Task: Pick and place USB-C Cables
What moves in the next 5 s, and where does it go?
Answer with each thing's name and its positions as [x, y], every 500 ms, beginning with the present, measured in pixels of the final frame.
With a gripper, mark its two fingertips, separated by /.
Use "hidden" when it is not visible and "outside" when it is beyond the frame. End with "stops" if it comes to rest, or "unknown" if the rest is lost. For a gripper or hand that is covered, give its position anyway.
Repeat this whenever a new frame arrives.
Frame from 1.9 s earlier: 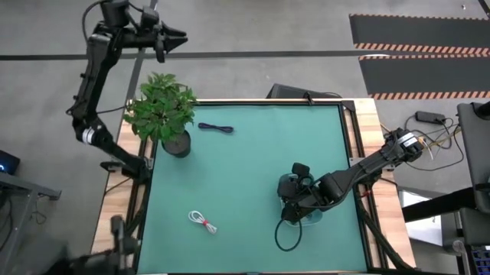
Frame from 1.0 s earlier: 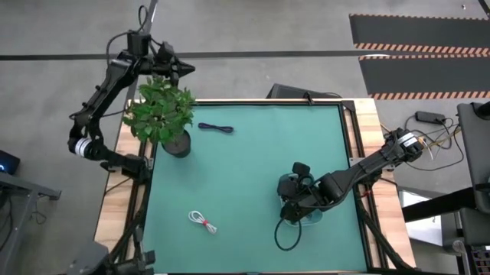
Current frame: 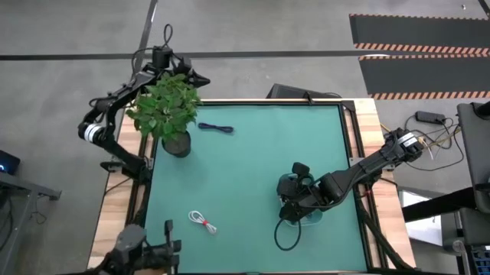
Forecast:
dark purple bundled cable: [216, 128] [216, 128] [216, 128] [216, 128] [216, 128] [216, 128] [216, 128] [215, 125] [211, 109] [194, 83] [184, 66]
green plant in black pot: [164, 114] [165, 114] [165, 114] [168, 114] [174, 115] [174, 115] [174, 115] [174, 115] [170, 115] [167, 126] [164, 124]
robot's left gripper: [209, 81]/[209, 82] [214, 87]/[214, 87] [211, 99]/[211, 100] [214, 113]/[214, 113] [213, 123]/[213, 124] [213, 122]/[213, 128] [212, 121]/[213, 127] [212, 124]/[212, 127] [207, 113]/[208, 114] [189, 86]/[190, 86] [181, 70]/[182, 71]

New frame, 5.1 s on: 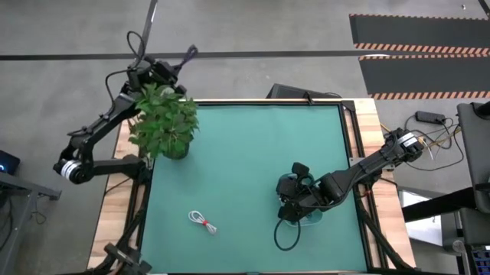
dark purple bundled cable: [182, 63] [166, 32] [162, 20] [174, 39] [182, 60] [191, 84] [202, 120] [216, 159] [227, 176] [238, 192] [245, 196]
robot's left gripper: [180, 67]/[180, 67] [171, 39]/[172, 40] [154, 14]/[155, 14] [169, 39]/[169, 39] [179, 65]/[179, 66] [189, 85]/[190, 86] [198, 125]/[198, 126] [211, 167]/[211, 168] [216, 196]/[216, 197] [234, 195]/[233, 196] [240, 192]/[240, 193]
robot's right gripper: [277, 191]/[278, 188] [277, 191]/[278, 188] [277, 191]/[278, 188] [276, 191]/[277, 188] [276, 191]/[276, 188] [276, 191]/[276, 188] [276, 191]/[276, 188] [276, 191]/[277, 188] [277, 191]/[278, 188] [268, 192]/[270, 189] [264, 204]/[264, 201]

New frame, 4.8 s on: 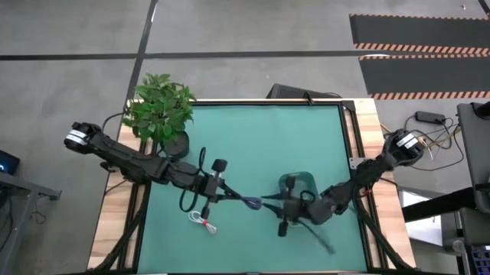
dark purple bundled cable: [244, 199] [246, 192] [247, 187] [247, 183] [247, 182] [248, 183] [265, 189] [285, 197] [299, 203] stops
robot's left gripper: [239, 197]/[239, 198] [241, 189]/[241, 189] [242, 187]/[242, 187] [243, 181]/[243, 182] [243, 181]/[243, 181] [243, 177]/[243, 185] stops
robot's right gripper: [259, 201]/[260, 198] [260, 199]/[261, 192] [254, 193]/[254, 179] [251, 194]/[250, 181] [248, 183]/[248, 182] [248, 184]/[248, 184] [254, 172]/[254, 171] [277, 193]/[278, 192] [288, 195]/[288, 194] stops

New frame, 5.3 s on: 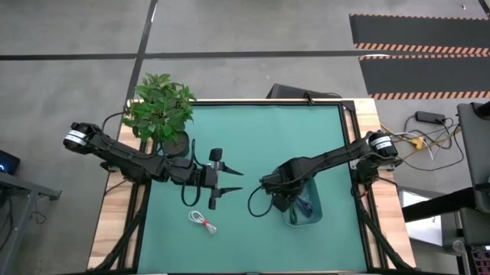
robot's left gripper: [243, 175]/[242, 187] [242, 178]/[241, 190] [226, 198]/[223, 210] [199, 212]/[197, 222] [199, 217]/[196, 227] [203, 213]/[201, 223] [202, 216]/[201, 221] [203, 215]/[203, 215] [207, 204]/[207, 204] [203, 211]/[203, 214] [205, 212]/[203, 223]
robot's right gripper: [290, 196]/[292, 193] [290, 194]/[294, 188] [277, 183]/[279, 176] [261, 185]/[261, 178] [268, 184]/[268, 180] stops

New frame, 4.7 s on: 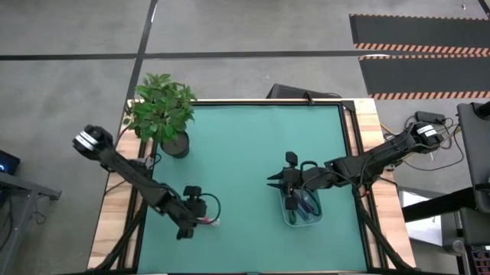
white cable with red tie: [203, 220] [203, 220] [204, 217] [210, 207] [214, 197] [214, 192] [215, 187] [216, 183] [221, 176] stops
robot's left gripper: [204, 212]/[203, 220] [206, 213]/[204, 223] [205, 215]/[204, 219] [209, 206]/[208, 207] [216, 195]/[216, 197] [216, 189]/[216, 191] [217, 185]/[217, 187] [217, 180]/[218, 183] [222, 173]/[223, 175] stops
robot's right gripper: [267, 184]/[267, 180] [267, 184]/[267, 180] [267, 183]/[268, 180] [265, 183]/[265, 180] [253, 186]/[254, 182] [238, 184]/[239, 180] [225, 188]/[226, 177] [221, 191]/[221, 177] [219, 184]/[218, 169] [218, 179]/[218, 173] [218, 177]/[218, 177]

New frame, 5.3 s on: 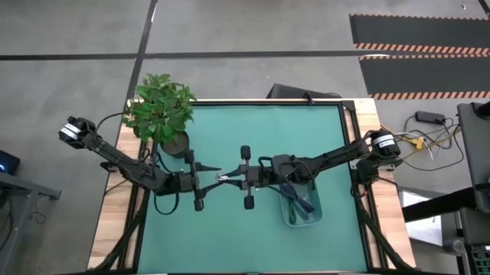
white cable with red tie: [224, 178] [239, 172] [278, 183] [299, 192] stops
robot's left gripper: [221, 170]/[223, 181] [221, 169]/[224, 182] [221, 169]/[224, 182] [221, 169]/[224, 182] [221, 169]/[224, 182] [221, 169]/[224, 182] [221, 169]/[224, 182] [221, 169]/[224, 182] [221, 169]/[224, 182] [220, 168]/[223, 182] [212, 180]/[212, 195]
robot's right gripper: [219, 178]/[219, 178] [232, 172]/[232, 172] [261, 174]/[261, 174] [290, 183]/[290, 183] [292, 187]/[292, 187] [291, 188]/[293, 186] [289, 189]/[292, 185] [283, 188]/[284, 187] [288, 190]/[288, 189] [286, 188]/[287, 187] [279, 181]/[279, 180]

